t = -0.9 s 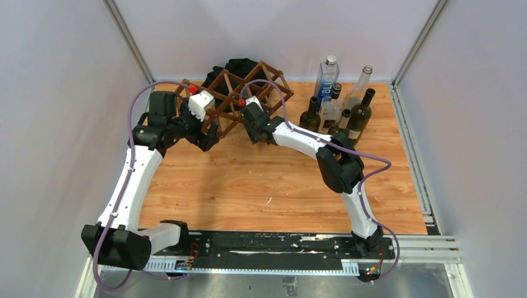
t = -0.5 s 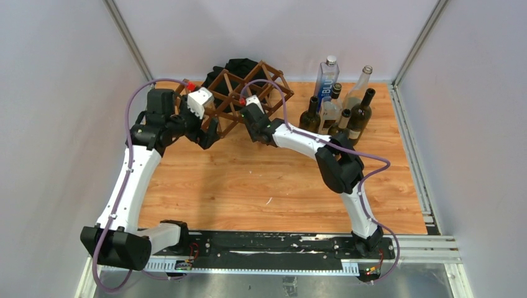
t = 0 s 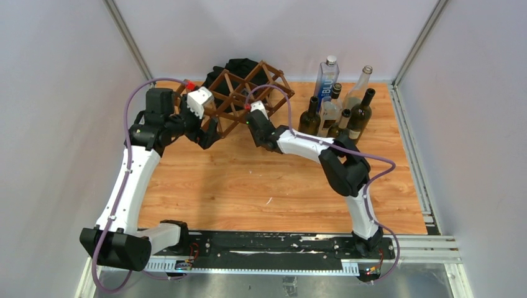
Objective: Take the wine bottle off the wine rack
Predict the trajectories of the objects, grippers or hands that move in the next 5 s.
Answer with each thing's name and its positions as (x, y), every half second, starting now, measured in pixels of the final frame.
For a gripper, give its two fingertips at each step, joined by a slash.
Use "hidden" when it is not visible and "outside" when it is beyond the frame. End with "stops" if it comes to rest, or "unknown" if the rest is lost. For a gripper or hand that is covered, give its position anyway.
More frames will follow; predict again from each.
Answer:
clear glass wine bottle: hidden (260, 123) (261, 143) (256, 161) (251, 171) (243, 175) (242, 169) (244, 162) (243, 160) (255, 161) (295, 158)
robot's left gripper: (202, 120)/(220, 136) (203, 119)/(221, 136) (203, 119)/(220, 137) (219, 141)/(227, 166) (240, 150)/(242, 177) (242, 164)/(243, 189) (245, 170)/(244, 186) (251, 157)/(255, 171) (250, 157)/(255, 169) (240, 149)/(251, 169) (204, 131)/(224, 144)
robot's right gripper: (260, 138)/(267, 135) (267, 155)/(275, 153) (269, 164)/(276, 162) (272, 168)/(279, 166) (269, 174)/(274, 170) (259, 178)/(263, 173) (257, 176)/(266, 165) (255, 151)/(269, 143) (249, 129)/(260, 126) (255, 129)/(262, 127) (289, 130)/(297, 127)

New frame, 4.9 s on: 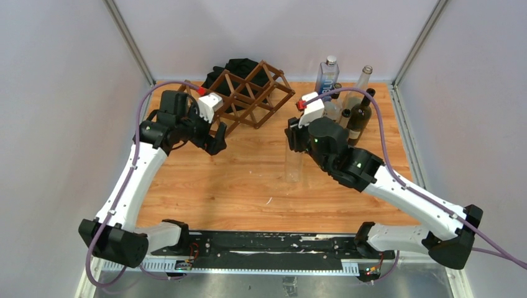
robot's left gripper: (208, 132)/(226, 145) (198, 131)/(219, 144) (200, 128)/(220, 141) (201, 127)/(221, 139) (199, 124)/(220, 136) (192, 123)/(214, 132) (199, 149)/(218, 158) (194, 142)/(215, 149) (190, 146)/(212, 152) (186, 140)/(209, 143) (186, 140)/(208, 144)
robot's right gripper: (286, 129)/(295, 126) (291, 134)/(299, 131) (294, 133)/(302, 131) (290, 140)/(312, 135) (290, 136)/(314, 129) (323, 136)/(351, 133) (366, 160)/(389, 172) (376, 156)/(397, 170) (364, 153)/(386, 161) (356, 151)/(379, 156) (350, 150)/(374, 152)

